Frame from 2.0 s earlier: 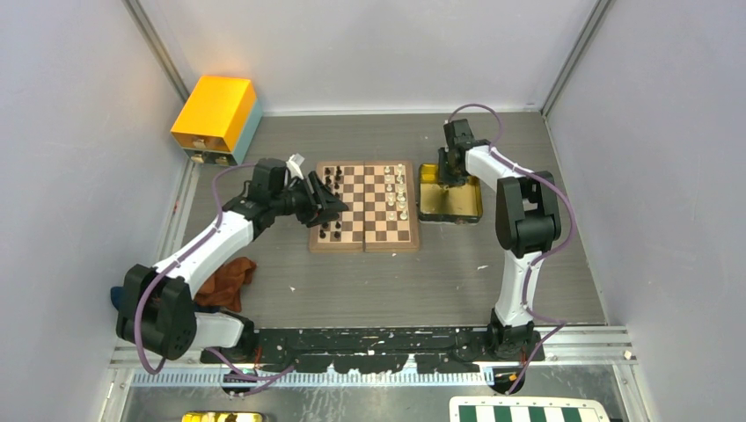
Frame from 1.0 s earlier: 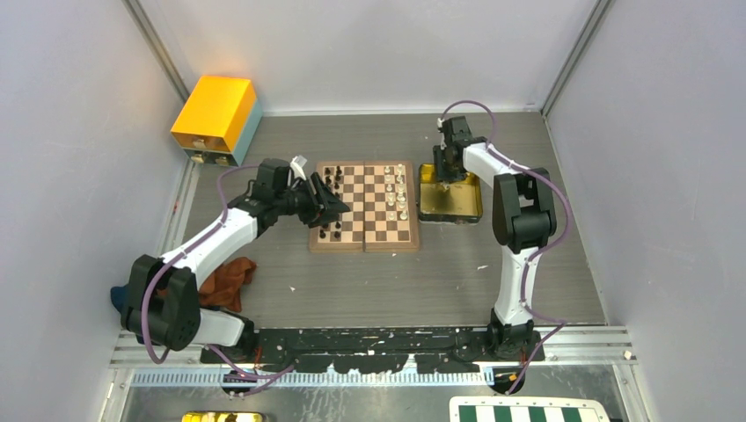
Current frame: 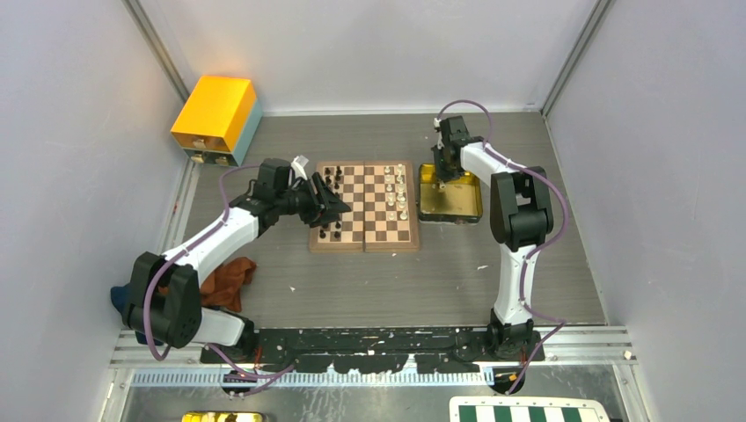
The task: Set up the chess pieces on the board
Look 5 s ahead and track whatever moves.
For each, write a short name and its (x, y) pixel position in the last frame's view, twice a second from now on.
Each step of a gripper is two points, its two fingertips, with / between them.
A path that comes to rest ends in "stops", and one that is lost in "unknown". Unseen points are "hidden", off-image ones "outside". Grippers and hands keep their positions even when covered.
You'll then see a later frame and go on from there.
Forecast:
white chess piece: (442, 187) (445, 185) (429, 170) (399, 171) (378, 174) (377, 173) (375, 172) (374, 174) (374, 176) (374, 179) (375, 184)
left gripper: (351, 209)/(340, 218) (351, 208)/(340, 217) (354, 206)/(344, 214) (369, 194)/(361, 200) (380, 183)/(374, 189) (381, 181)/(375, 186) (382, 179)/(377, 184) (381, 181)/(377, 186) (381, 183)/(378, 187) (381, 186)/(379, 189) (380, 189)/(377, 192)
right gripper: (439, 181)/(445, 182) (442, 180)/(447, 181) (427, 166)/(431, 169) (398, 166)/(401, 170) (378, 169)/(380, 173) (375, 168)/(378, 173) (373, 168)/(375, 173) (371, 171)/(373, 175) (371, 173)/(373, 178) (370, 174)/(374, 181) (369, 177)/(375, 185)

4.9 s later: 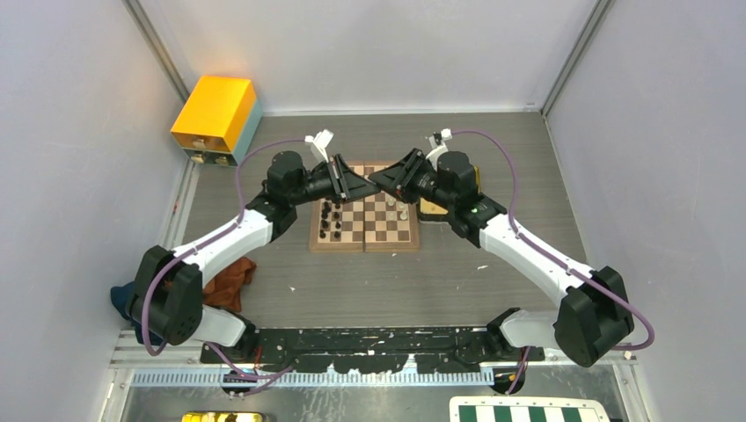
white chess piece: (374, 183) (376, 192) (374, 201) (372, 211) (372, 209) (372, 209) (372, 209) (372, 209) (373, 210) (377, 215) (395, 224)
left gripper: (380, 189)/(378, 191) (377, 192)/(375, 196) (375, 205)/(374, 210) (372, 218)/(372, 224) (372, 216)/(372, 222) (373, 216)/(373, 222) (373, 216)/(373, 220) (373, 215)/(373, 220) (374, 215)/(373, 220) (370, 216)/(368, 222) (364, 213)/(361, 218)
right gripper: (368, 176)/(374, 184) (370, 182)/(378, 192) (375, 190)/(382, 198) (380, 197)/(386, 205) (376, 205)/(383, 212) (374, 204)/(380, 211) (373, 203)/(378, 210) (372, 203)/(375, 209) (372, 205)/(375, 210) (379, 212)/(382, 216) (398, 221)/(401, 225)

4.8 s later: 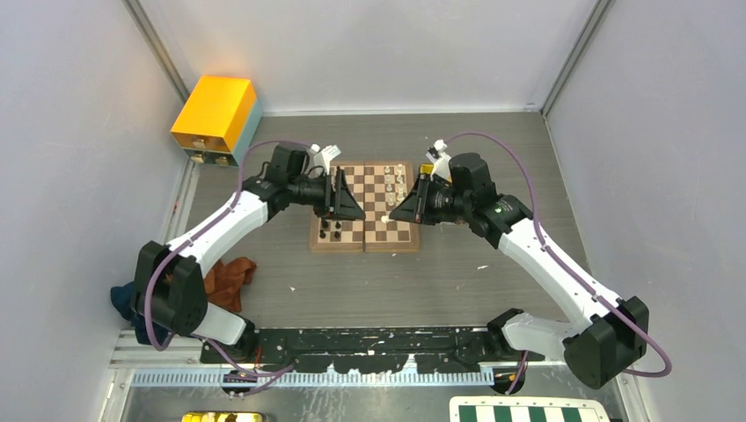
white chess piece: (386, 218) (409, 233) hidden hidden hidden hidden (403, 225) stops
left gripper: (365, 213)/(362, 219) (363, 211)/(358, 216) (361, 209)/(356, 214) (359, 209)/(355, 213) (356, 209)/(353, 214) (355, 210)/(351, 215) (354, 212)/(351, 216) (354, 212)/(351, 216) (355, 212)/(351, 216) (359, 207)/(354, 211) (364, 199)/(359, 204)
right gripper: (389, 215)/(392, 219) (411, 230)/(414, 234) (410, 230)/(416, 234) (402, 229)/(408, 232) (398, 228)/(404, 231) (397, 226)/(403, 228) (397, 224)/(405, 225) (397, 225)/(406, 225) (395, 222)/(406, 222) (411, 204)/(424, 204) (435, 182)/(448, 184)

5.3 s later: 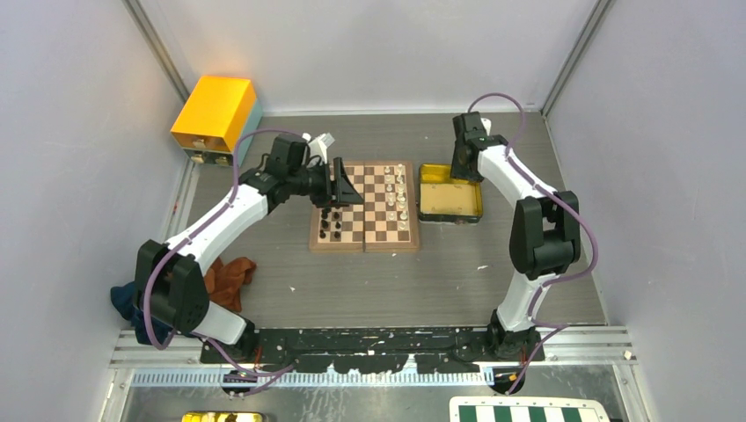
white chess piece: (459, 210) (459, 210) (459, 210) (467, 198) (477, 184) hidden hidden hidden (469, 177) stops
gold metal tin: (450, 192) (450, 192) (450, 192) (456, 183) (463, 172) (471, 169) (479, 170) (486, 183) (483, 191) (479, 198) (478, 199)
right gripper: (452, 177)/(464, 180) (464, 177)/(476, 180) (472, 182)/(482, 186) (480, 183)/(488, 187) (489, 183)/(495, 189) (499, 178)/(505, 184) (509, 172)/(515, 179) (514, 178)/(522, 184) (509, 182)/(517, 188) (500, 193)/(509, 198) (498, 190)/(510, 196)

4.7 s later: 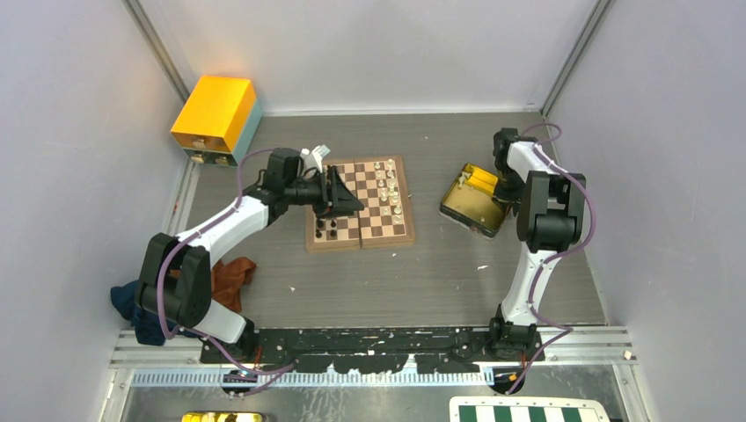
white chess piece: (463, 178) (463, 178) (462, 179) (462, 180) hidden hidden (460, 191) (461, 189) (462, 188) (453, 193) (423, 207)
right gripper: (495, 197)/(506, 202) (501, 184)/(513, 190) (475, 176)/(488, 181) (463, 174)/(475, 179) (459, 179)/(469, 183) (458, 180)/(467, 184) (459, 183)/(466, 186) (459, 184)/(465, 186) (460, 183)/(466, 186) (452, 189)/(457, 193) (423, 208)/(428, 211)

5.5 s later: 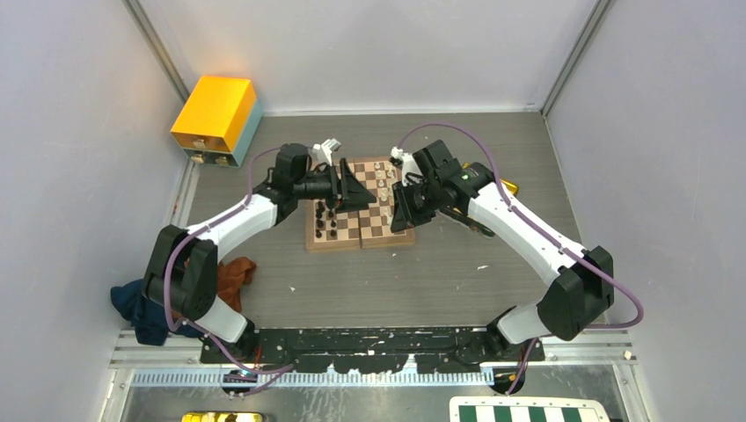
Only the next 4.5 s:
white chess piece: (392, 222) (386, 216) (381, 212) (380, 211) (380, 211) (380, 210) hidden hidden hidden hidden
left gripper: (377, 198)/(368, 207) (383, 200)/(374, 209) (387, 202)/(378, 209) (385, 203)/(380, 208) (385, 202)/(381, 206) (381, 202)/(377, 206) (370, 204)/(366, 208) (360, 206)/(355, 211) (363, 212)/(358, 215) (366, 216)/(360, 218)
right gripper: (392, 227)/(396, 231) (387, 224)/(391, 228) (383, 221)/(387, 225) (382, 220)/(386, 224) (381, 219)/(387, 224) (383, 219)/(391, 223) (390, 218)/(397, 222) (396, 217)/(404, 220) stops

